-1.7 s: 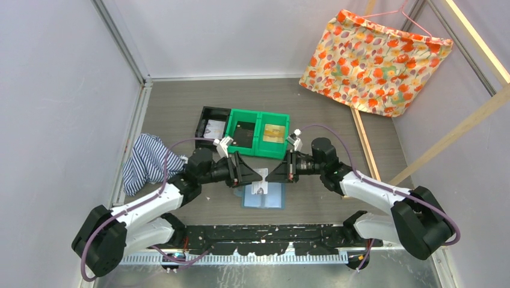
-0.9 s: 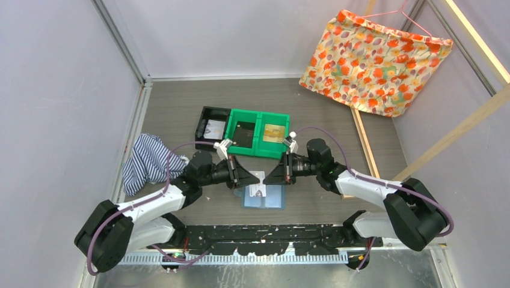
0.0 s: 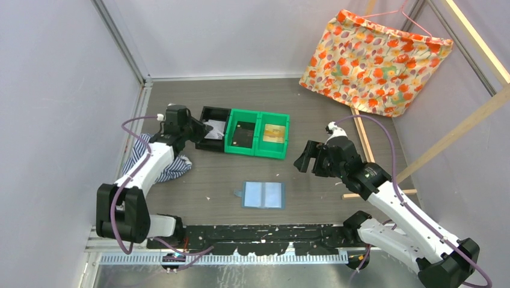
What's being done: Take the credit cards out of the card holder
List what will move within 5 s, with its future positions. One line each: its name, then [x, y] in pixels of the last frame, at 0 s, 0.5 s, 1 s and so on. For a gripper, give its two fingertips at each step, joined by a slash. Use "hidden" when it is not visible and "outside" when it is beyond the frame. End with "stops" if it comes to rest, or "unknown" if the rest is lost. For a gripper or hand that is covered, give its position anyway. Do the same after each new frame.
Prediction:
robot's left gripper: [210, 128]/[210, 127] [208, 123]/[208, 123] [210, 123]/[210, 123] [210, 129]/[213, 122] [206, 133]/[213, 122] [235, 163]/[245, 159] [242, 196]/[251, 194] [247, 196]/[255, 193] [246, 196]/[254, 193] [229, 193]/[238, 189] [240, 192]/[249, 188]
robot's right gripper: [295, 163]/[314, 166] [296, 164]/[315, 167] [296, 163]/[315, 167] [295, 164]/[314, 167] [294, 166]/[313, 169] [285, 178]/[301, 183] [274, 185]/[284, 190] [269, 188]/[278, 193] [263, 188]/[273, 192] [253, 187]/[263, 190] [266, 172]/[277, 175]

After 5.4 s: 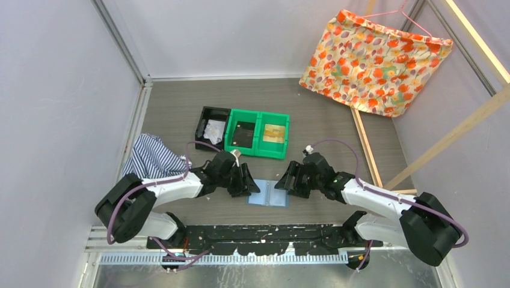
robot's left gripper: [251, 193]/[259, 190] [252, 193]/[260, 190] [254, 192]/[262, 189] [244, 193]/[252, 190] [219, 185]/[227, 181] [232, 178]/[239, 174] [268, 180]/[273, 178] [267, 188]/[274, 185] stops
robot's right gripper: [276, 187]/[288, 192] [273, 188]/[285, 193] [270, 187]/[281, 192] [264, 184]/[274, 189] [252, 185]/[262, 188] [264, 170]/[273, 173] [280, 186]/[284, 188] [282, 191]/[286, 193] [282, 191]/[284, 193] [284, 191]/[286, 192] [281, 188]/[284, 189]

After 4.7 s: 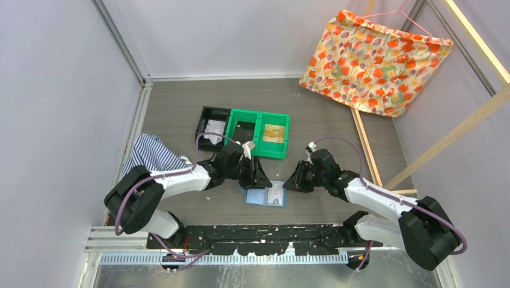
white card: [275, 193] [275, 193] [275, 193] [274, 193] [274, 193] [273, 193] [271, 194] [268, 194] [262, 193] [258, 193] [253, 194]
robot's left gripper: [265, 187]/[271, 185] [265, 191]/[271, 189] [264, 191]/[271, 189] [264, 192]/[270, 190] [265, 192]/[270, 190] [265, 192]/[269, 190] [267, 192]/[267, 192] [262, 192]/[263, 192] [255, 191]/[255, 191] [252, 191]/[252, 191] [247, 191]/[248, 191]
robot's right gripper: [284, 186]/[286, 187] [281, 190]/[283, 191] [282, 193]/[284, 194] [281, 193]/[284, 194] [281, 194]/[282, 194] [279, 195]/[280, 196] [278, 196]/[279, 196] [277, 196]/[278, 196] [277, 196]/[278, 196] [277, 194]/[279, 195] [276, 189]/[279, 191]

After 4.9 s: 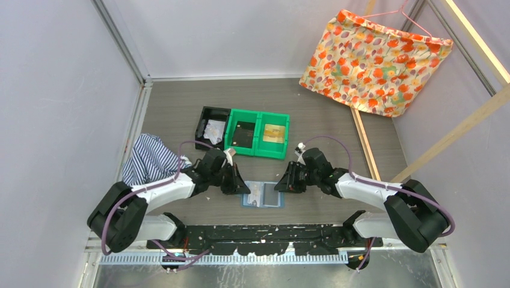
white card: [254, 194] [249, 190] [242, 172] [224, 146] [221, 139] [217, 133] stops
robot's left gripper: [249, 191]/[249, 191] [245, 188]/[245, 188] [239, 172]/[239, 172] [218, 145]/[218, 144] [205, 128]/[205, 128] [208, 126]/[208, 126] [211, 133]/[213, 128] [204, 134]/[212, 122] [247, 186]/[258, 183] [246, 194]/[257, 191] [245, 191]/[255, 187]
robot's right gripper: [275, 188]/[279, 190] [276, 190]/[280, 191] [275, 188]/[279, 189] [276, 185]/[280, 186] [280, 184]/[284, 185] [282, 184]/[286, 185] [283, 184]/[287, 185] [282, 182]/[287, 183] [275, 184]/[280, 186] [274, 190]/[279, 192] [272, 190]/[278, 193]

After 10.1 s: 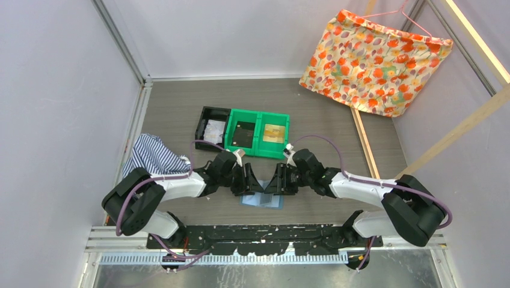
dark grey card: [269, 194] [270, 194] [270, 195] [270, 195] [270, 195] [270, 195] [270, 195] [268, 194] [265, 192] [264, 191] [255, 191]
robot's left gripper: [254, 192]/[262, 189] [249, 191]/[258, 188] [247, 189]/[256, 186] [251, 191]/[259, 188] [252, 191]/[260, 187] [252, 190]/[260, 187] [252, 190]/[259, 187] [252, 190]/[259, 187] [245, 190]/[253, 187] [222, 181]/[231, 176] [213, 180]/[222, 175]
robot's right gripper: [265, 192]/[272, 193] [265, 191]/[270, 192] [275, 186]/[281, 188] [273, 193]/[280, 196] [272, 189]/[279, 191] [272, 193]/[280, 195] [272, 194]/[279, 196] [269, 193]/[276, 195] [263, 189]/[270, 191] [252, 184]/[259, 185] [242, 193]/[248, 193]

